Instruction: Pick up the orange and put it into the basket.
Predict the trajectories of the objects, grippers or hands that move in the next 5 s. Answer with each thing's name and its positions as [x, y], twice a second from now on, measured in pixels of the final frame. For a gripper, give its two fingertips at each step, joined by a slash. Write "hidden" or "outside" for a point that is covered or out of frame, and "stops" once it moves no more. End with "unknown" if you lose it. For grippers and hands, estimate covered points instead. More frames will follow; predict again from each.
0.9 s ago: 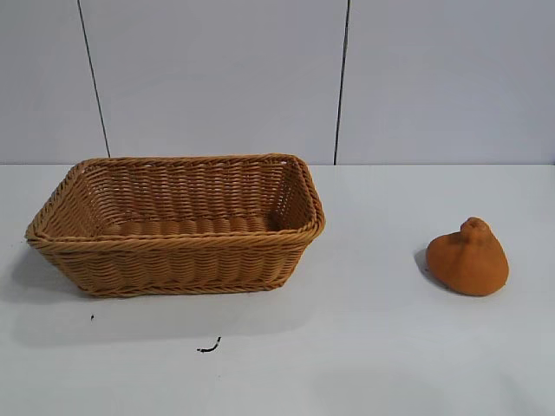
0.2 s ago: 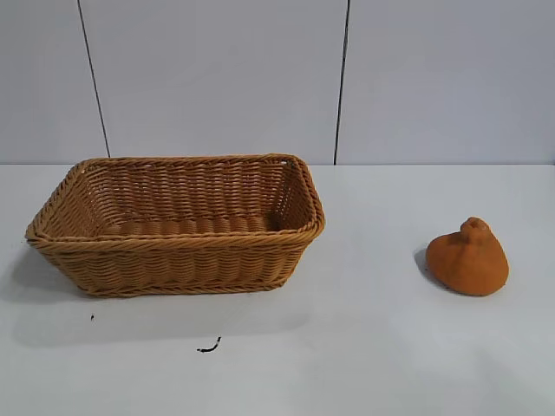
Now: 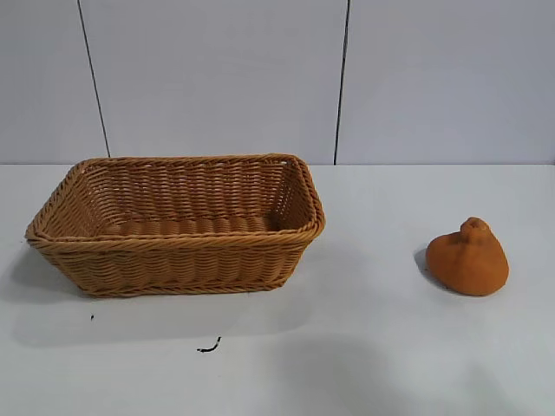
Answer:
orange with knobby top: [467, 259] [467, 259] [467, 259] [467, 259] [469, 192] [432, 85] [309, 76] [218, 159] [203, 215] [204, 222] [205, 221]
black robot gripper: outside [509, 98]/[553, 110] [452, 199]/[542, 212] [445, 248]/[515, 259] [453, 194]/[498, 190] [421, 87]/[454, 74] [299, 78]/[329, 64] [208, 162]/[235, 149] [163, 196]/[231, 189] [212, 148]/[290, 142] [307, 121]/[385, 118]

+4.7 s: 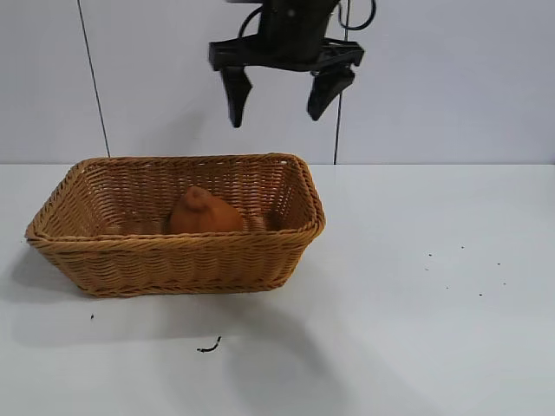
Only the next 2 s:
black robot gripper: [236, 127]/[314, 120] [348, 118]/[426, 118] [445, 120]/[521, 124] [484, 146]/[553, 151] outside

